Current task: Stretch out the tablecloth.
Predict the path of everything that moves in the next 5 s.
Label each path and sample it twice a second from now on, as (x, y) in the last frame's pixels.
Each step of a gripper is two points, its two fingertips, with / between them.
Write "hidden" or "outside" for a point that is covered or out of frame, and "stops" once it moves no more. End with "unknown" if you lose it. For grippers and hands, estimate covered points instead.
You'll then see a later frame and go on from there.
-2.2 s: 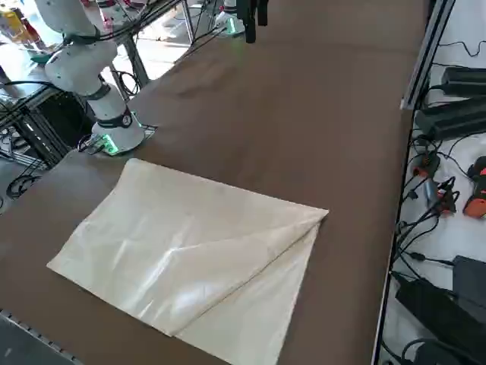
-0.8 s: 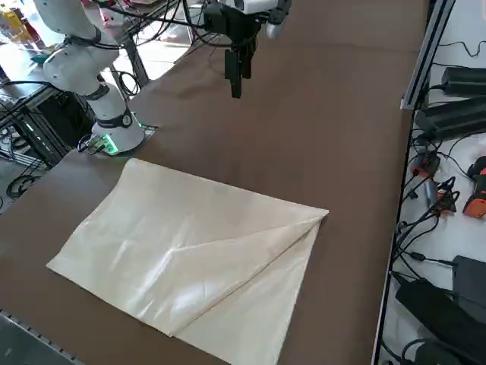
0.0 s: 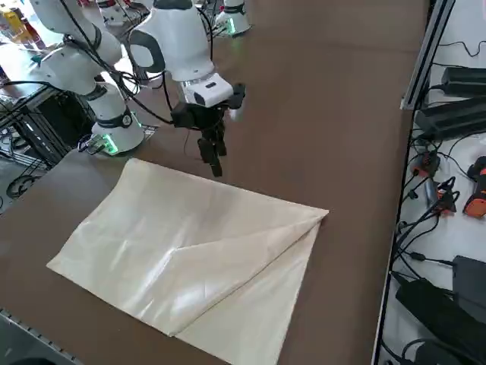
gripper: (218, 174)/(224, 154) (208, 205)/(209, 184) (202, 231)/(199, 210) (202, 251)/(196, 231) (200, 257)/(192, 238) (201, 261)/(193, 242) (201, 261)/(194, 243) (202, 260)/(195, 245) (202, 259)/(197, 248) (202, 257)/(199, 251) (202, 254)/(201, 253)

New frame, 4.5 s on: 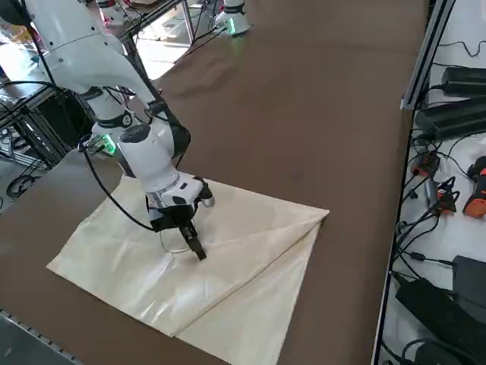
cream plastic tablecloth: (194, 255) (194, 255) (195, 254) (196, 254) (197, 253) (201, 249) (204, 245) (207, 242) (208, 239) stops
gripper: (202, 257)/(199, 251) (202, 254)/(201, 253) (209, 249)/(209, 248) (225, 232)/(225, 232) (244, 210)/(244, 209) (260, 189)/(260, 189) (272, 169)/(272, 169) (280, 158)/(280, 157) (290, 147)/(290, 147) (296, 133)/(296, 132) (301, 125)/(301, 125)

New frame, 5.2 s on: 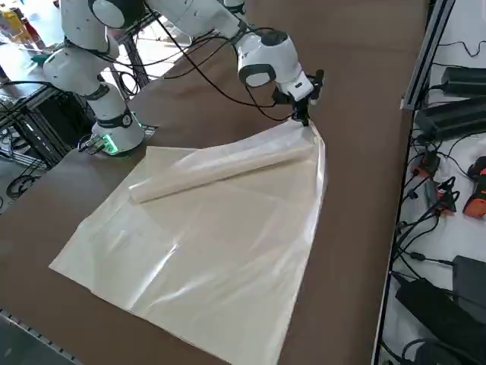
gripper: (307, 123)/(307, 122) (318, 125)/(318, 124) (324, 132)/(324, 131) (326, 133)/(326, 132) (330, 133)/(330, 132) (334, 134)/(334, 134) (335, 135)/(335, 135) (336, 134)/(336, 133) (340, 133)/(341, 132) (344, 130)/(344, 130) (348, 130)/(349, 129)

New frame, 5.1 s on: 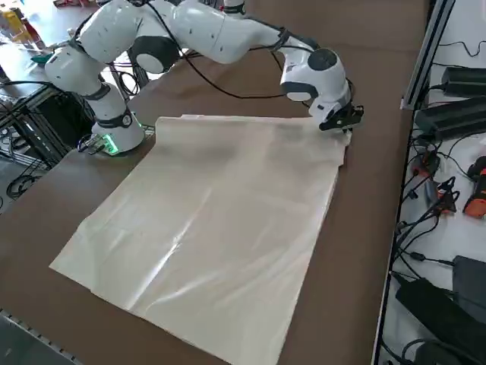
gripper: (348, 130)/(349, 130) (351, 127)/(352, 127) (351, 125)/(352, 125) (350, 124)/(352, 124) (349, 124)/(354, 124) (340, 124)/(363, 122) (340, 124)/(365, 120) (340, 120)/(365, 112) (319, 122)/(338, 114) (279, 135)/(288, 131) (250, 136)/(252, 136)

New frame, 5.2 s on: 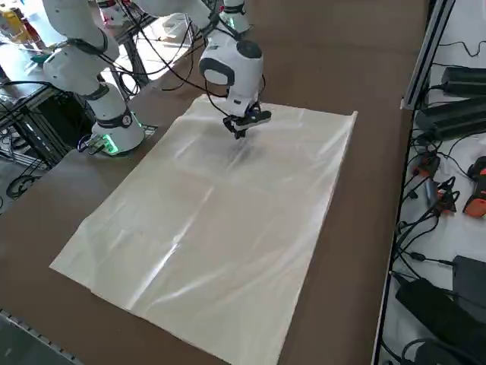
gripper: (238, 137)/(240, 137) (226, 137)/(228, 136) (227, 132)/(230, 131) (235, 121)/(237, 120) (246, 110)/(249, 109) (259, 100)/(262, 99) (272, 83)/(282, 79) (289, 83)/(310, 71) (289, 92)/(307, 75) (285, 84)/(301, 64) (259, 79)/(278, 60)

